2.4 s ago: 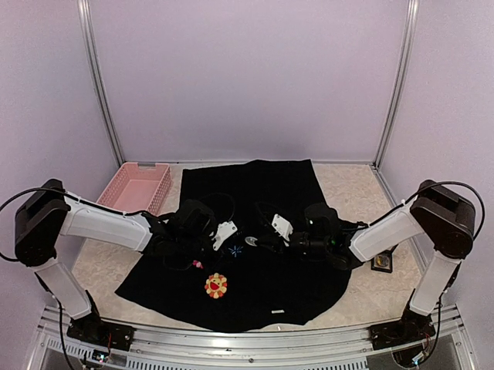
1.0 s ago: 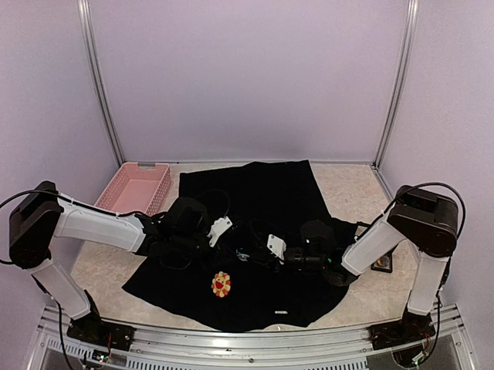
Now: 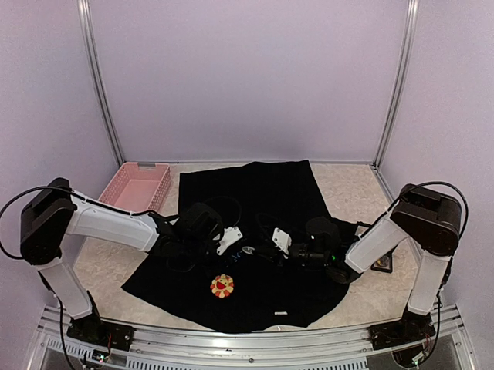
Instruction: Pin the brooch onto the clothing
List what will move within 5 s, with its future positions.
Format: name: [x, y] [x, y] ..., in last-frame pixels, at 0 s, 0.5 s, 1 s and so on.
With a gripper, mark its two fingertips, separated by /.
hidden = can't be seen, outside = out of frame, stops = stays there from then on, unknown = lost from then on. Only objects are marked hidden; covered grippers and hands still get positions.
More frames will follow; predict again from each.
round blue brooch: [249, 250] [244, 250] [241, 252] [241, 252] [242, 253] [242, 253] [242, 255] [242, 256] [240, 255] stops
robot's left gripper: [234, 263]/[237, 269] [237, 262]/[237, 263] [237, 257]/[237, 257] [236, 258]/[236, 258] [234, 256]/[237, 260] [234, 249]/[237, 254] [237, 256]/[237, 256] stops
robot's right gripper: [254, 251]/[254, 251] [250, 253]/[250, 253] [244, 255]/[244, 255] [246, 255]/[246, 255] [246, 255]/[246, 255] [245, 256]/[245, 256] [245, 264]/[246, 253] [243, 263]/[243, 255] [240, 261]/[240, 255] [239, 260]/[239, 254] [239, 256]/[239, 252]

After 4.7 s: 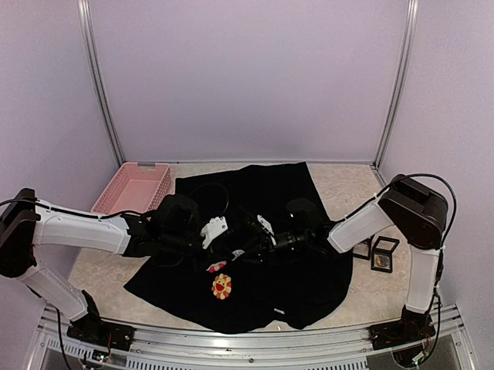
round blue brooch: [238, 254] [238, 250] [238, 249] [239, 249] [239, 259] [240, 262] [239, 261] [236, 258] [236, 256] [237, 256] [242, 267]
robot's left gripper: [234, 257]/[234, 257] [234, 253]/[234, 254] [234, 252]/[234, 252] [235, 252]/[235, 252] [235, 262]/[235, 263] [235, 263]/[235, 264] [234, 263]/[234, 263] [232, 261]/[232, 261] [232, 258]/[232, 259] [232, 258]/[232, 258] [243, 267]/[245, 279]
robot's right gripper: [238, 259]/[238, 254] [238, 255]/[238, 251] [239, 253]/[240, 250] [244, 250]/[245, 245] [252, 261]/[251, 241] [244, 274]/[241, 256] [240, 267]/[238, 256] [236, 262]/[236, 255] [237, 258]/[238, 253] [241, 259]/[242, 252] [257, 241]/[263, 235]

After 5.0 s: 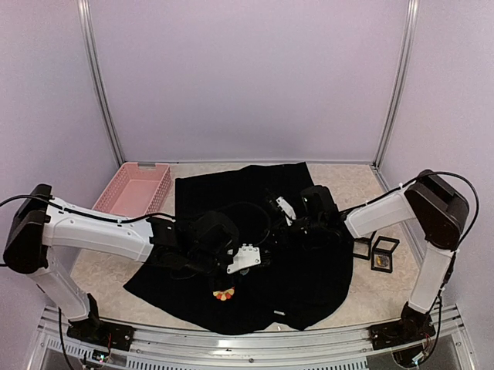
black T-shirt: [247, 250] [247, 249] [247, 244] [246, 240] [246, 240] [243, 247] [243, 247] [243, 247] [241, 243] stops
round blue brooch: [242, 268] [241, 266] [248, 261] [245, 256] [245, 257] [241, 270] [240, 272] [239, 271] [235, 264] stops
orange flower brooch: [223, 288] [223, 288] [223, 279] [221, 273] [220, 273] [214, 284] [212, 285] [212, 284] [209, 277] stops
pink flower brooch: hidden [215, 263] [207, 253] [205, 248] [205, 249] [200, 258] [198, 260] [198, 259] [194, 252] stops
round golden brooch: [381, 261] [381, 261] [381, 261] [381, 261] [381, 261] [381, 261] [381, 261] [382, 261] [384, 263] [389, 266] [391, 268]
black hinged display case: [384, 254] [384, 254] [384, 254] [384, 254] [384, 254] [384, 254] [384, 254] [384, 254] [386, 256] [392, 259] [395, 262]
black hinged display case: [364, 241] [364, 241] [364, 241] [364, 241] [364, 241] [364, 241] [364, 241] [364, 241] [368, 242] [375, 246] [379, 247]
robot's left gripper: [245, 269]/[246, 282] [220, 224]/[226, 229] [202, 205]/[208, 206] [198, 195]/[207, 196] [199, 261]/[205, 263] [182, 283]/[189, 284] [172, 250]/[182, 250] [202, 200]/[210, 200] [190, 198]/[197, 197] stops
robot's right gripper: [259, 240]/[265, 233] [288, 232]/[294, 230] [303, 213]/[308, 212] [298, 204]/[302, 203] [292, 279]/[292, 279] [296, 296]/[296, 296] [331, 238]/[331, 238] [338, 224]/[338, 224] [350, 225]/[350, 225] [363, 231]/[363, 231] [367, 233]/[367, 233]

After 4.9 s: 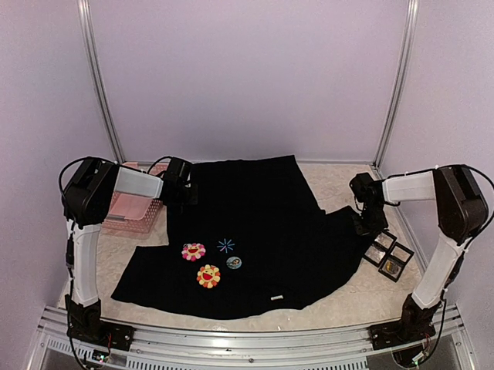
robot's left gripper: [187, 198]/[196, 198] [191, 175]/[207, 175] [201, 199]/[218, 202] [205, 201]/[221, 204] [206, 202]/[222, 205] [206, 199]/[222, 202] [206, 197]/[222, 200] [207, 197]/[223, 200] stops
robot's right gripper: [367, 234]/[367, 234] [368, 211]/[375, 210] [384, 256]/[396, 255] [383, 262]/[396, 262] [378, 250]/[394, 253] [379, 249]/[400, 265] [383, 260]/[398, 273] [386, 251]/[401, 261] [379, 254]/[396, 263] stops

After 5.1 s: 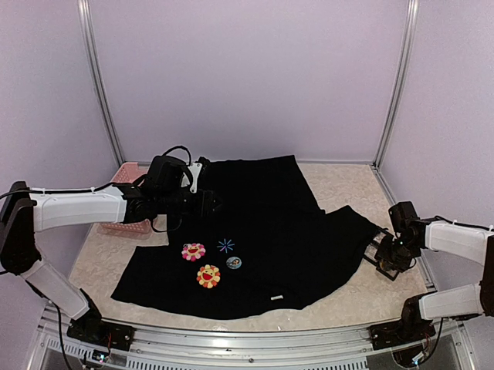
round golden brooch: [388, 267] [388, 268] [388, 268] [388, 269] [387, 269] [385, 268] [384, 267] [376, 249] [300, 199] [249, 181] hidden
robot's left gripper: [209, 201]/[224, 204] [209, 201]/[224, 204] [209, 201]/[224, 204] [209, 201]/[224, 204] [209, 201]/[225, 204] [210, 202]/[225, 205] [210, 202]/[225, 205] [210, 202]/[225, 204] [212, 192]/[227, 194] [214, 163]/[223, 165] [227, 175]/[230, 175]
robot's right gripper: [378, 257]/[392, 264] [379, 259]/[390, 266] [381, 261]/[389, 266] [375, 260]/[387, 267] [373, 259]/[394, 270] [372, 262]/[388, 271] [375, 262]/[385, 267] [370, 246]/[380, 251] [298, 196]/[309, 195] [233, 188]/[244, 175] [222, 188]/[233, 174]

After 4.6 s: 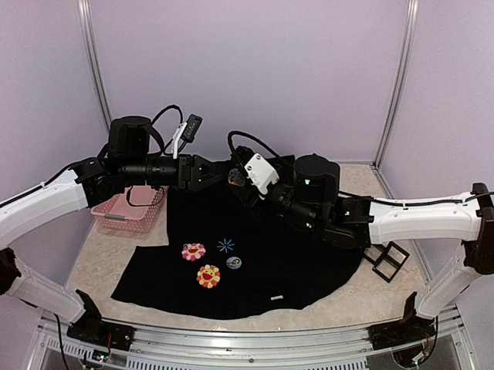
robot's left gripper: [218, 171]/[227, 173] [229, 176]/[229, 176] [220, 179]/[221, 179] [205, 180]/[207, 180] [201, 184]/[204, 184] [189, 193]/[191, 193] [146, 186]/[167, 179] [112, 179]/[138, 166] [97, 181]/[122, 166] [89, 210]/[109, 190] [95, 208]/[113, 188]
robot's right gripper: [228, 185]/[239, 172] [223, 186]/[233, 173] [230, 184]/[245, 169] [269, 155]/[282, 154] [273, 166]/[285, 167] [300, 184]/[313, 186] [312, 180]/[339, 184] [330, 173]/[358, 178] [338, 169]/[366, 173] [343, 182]/[371, 185] [313, 193]/[338, 192]

